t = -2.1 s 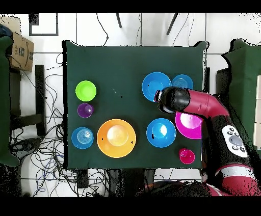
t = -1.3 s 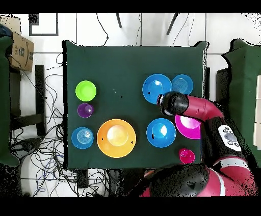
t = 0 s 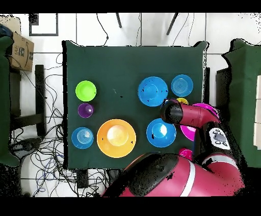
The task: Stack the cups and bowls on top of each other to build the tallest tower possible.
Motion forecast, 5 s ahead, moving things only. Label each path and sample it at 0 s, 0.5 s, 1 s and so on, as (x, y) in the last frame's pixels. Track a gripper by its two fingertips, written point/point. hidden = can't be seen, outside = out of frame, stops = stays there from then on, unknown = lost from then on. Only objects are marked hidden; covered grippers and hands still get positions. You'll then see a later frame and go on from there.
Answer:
gripper: (174, 102)/(174, 102) (174, 102)/(174, 102) (174, 102)/(174, 102) (172, 105)/(172, 105) (172, 107)/(172, 107) (171, 105)/(171, 105) (171, 102)/(171, 102) (175, 96)/(175, 96) (175, 92)/(175, 92) (166, 86)/(166, 86) (156, 88)/(156, 88)

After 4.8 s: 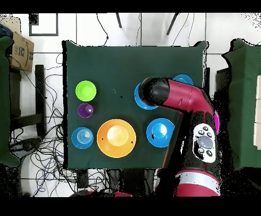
blue bowl: (149, 95) (149, 95) (149, 95) (150, 96) (150, 97) (151, 99) (153, 99) stops
gripper: (161, 87)/(161, 87) (150, 90)/(150, 90) (143, 96)/(143, 96) (144, 100)/(144, 100) (146, 100)/(146, 100) (147, 101)/(147, 101) (148, 97)/(148, 97) (148, 96)/(150, 97) (148, 95)/(155, 97) (149, 95)/(156, 97) (152, 93)/(159, 96)

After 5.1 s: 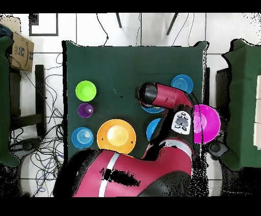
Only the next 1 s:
gripper: (153, 93)/(160, 96) (158, 93)/(165, 96) (160, 91)/(167, 94)

